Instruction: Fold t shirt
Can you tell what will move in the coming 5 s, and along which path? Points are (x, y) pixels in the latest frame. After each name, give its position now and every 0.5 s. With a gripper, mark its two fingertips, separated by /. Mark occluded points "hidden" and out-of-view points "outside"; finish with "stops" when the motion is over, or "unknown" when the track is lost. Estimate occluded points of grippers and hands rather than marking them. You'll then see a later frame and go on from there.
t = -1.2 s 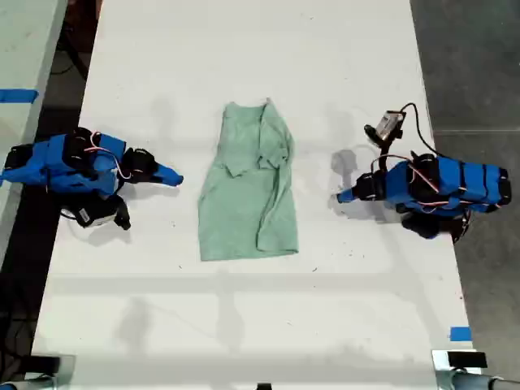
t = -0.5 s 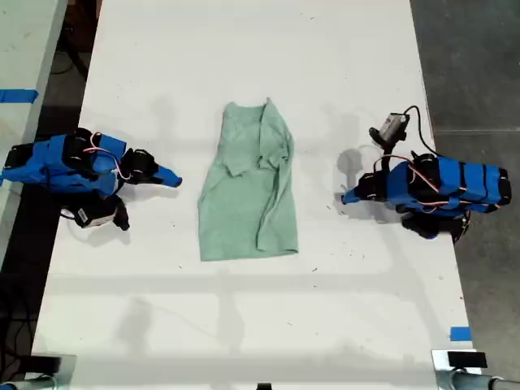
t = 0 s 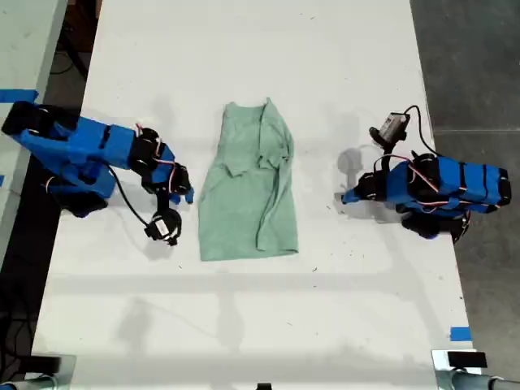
robot's left gripper: (185, 203)/(190, 203) (196, 225)/(207, 225) (203, 225)/(203, 225) (203, 220)/(203, 220) (244, 218)/(244, 218) (249, 216)/(266, 218) (215, 182)/(219, 182) (176, 179)/(176, 179) stops

